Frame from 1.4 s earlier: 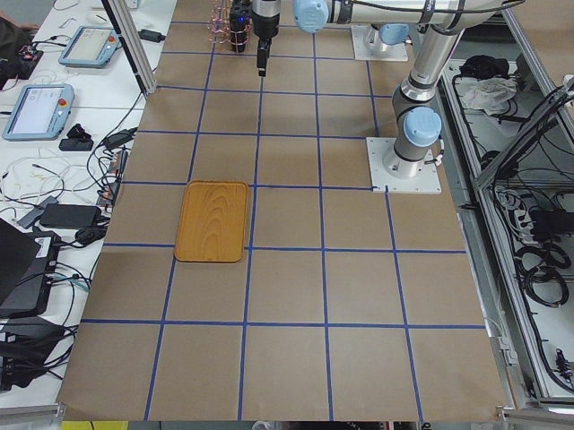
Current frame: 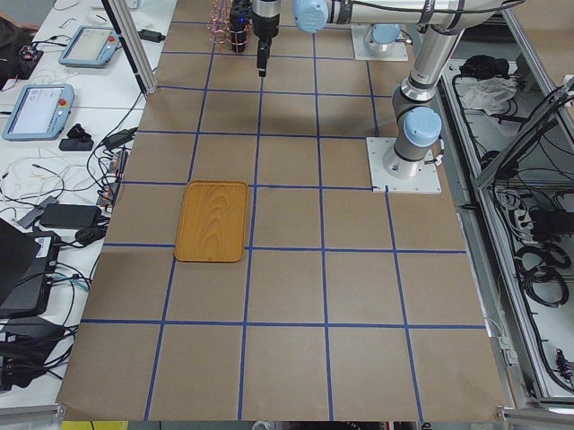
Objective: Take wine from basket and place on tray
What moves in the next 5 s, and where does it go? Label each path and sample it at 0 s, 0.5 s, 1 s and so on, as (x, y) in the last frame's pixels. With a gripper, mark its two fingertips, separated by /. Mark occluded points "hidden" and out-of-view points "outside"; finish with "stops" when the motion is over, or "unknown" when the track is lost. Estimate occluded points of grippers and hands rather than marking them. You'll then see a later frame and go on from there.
dark wine bottle: hidden hidden hidden hidden hidden (268, 55) (268, 66) (268, 76) (268, 79) stops
robot's left gripper: (263, 77)/(266, 60) (263, 77)/(266, 60) (263, 77)/(266, 60) (261, 78)/(264, 61) (261, 79)/(263, 62) (258, 88)/(259, 70) (254, 100)/(257, 81) stops
robot's right gripper: outside outside outside outside outside (269, 20)/(272, 15) (271, 44)/(274, 40) (268, 55)/(271, 50) (270, 58)/(273, 53) (269, 60)/(275, 51) (266, 44)/(274, 32)

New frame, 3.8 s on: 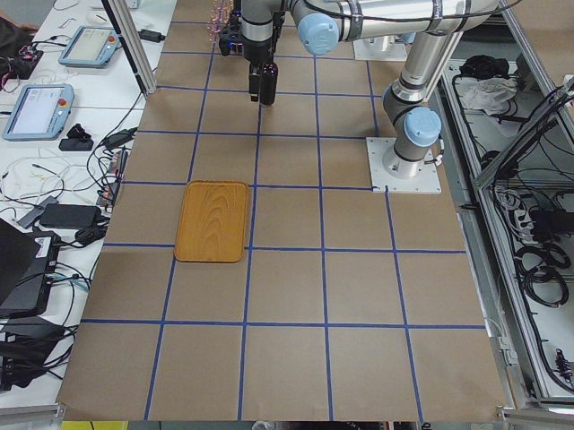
robot's left gripper: (255, 101)/(257, 82) (256, 99)/(258, 80) (257, 99)/(259, 80) (256, 96)/(258, 76) (255, 74)/(261, 56) (266, 57)/(272, 41) (267, 58)/(272, 42) (264, 63)/(271, 48) (262, 67)/(269, 55) (262, 69)/(268, 58) (264, 68)/(267, 63)
robot's right gripper: (269, 57)/(272, 53) (270, 59)/(273, 54) (267, 56)/(276, 43) (264, 19)/(271, 7) outside outside outside stops

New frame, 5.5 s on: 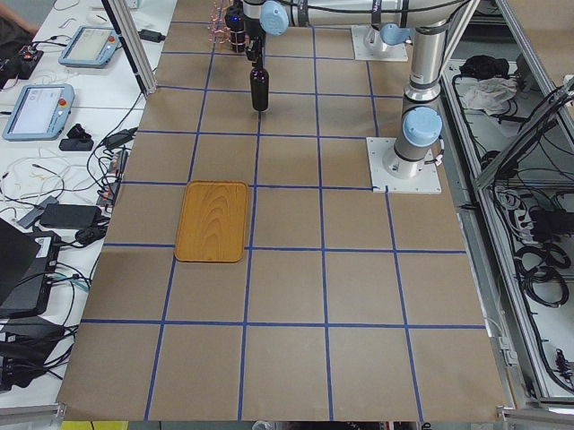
dark wine bottle: (259, 85) (240, 110) (221, 137) (212, 162) (209, 179) (206, 195) stops
robot's left gripper: (256, 68)/(259, 63) (232, 83)/(235, 77) (216, 121)/(220, 114) (204, 148)/(207, 140) (201, 173)/(204, 165) (198, 182)/(202, 174) (199, 185)/(202, 176) (200, 186)/(203, 177) (204, 170)/(213, 147) (228, 111)/(232, 90) (251, 72)/(255, 53)

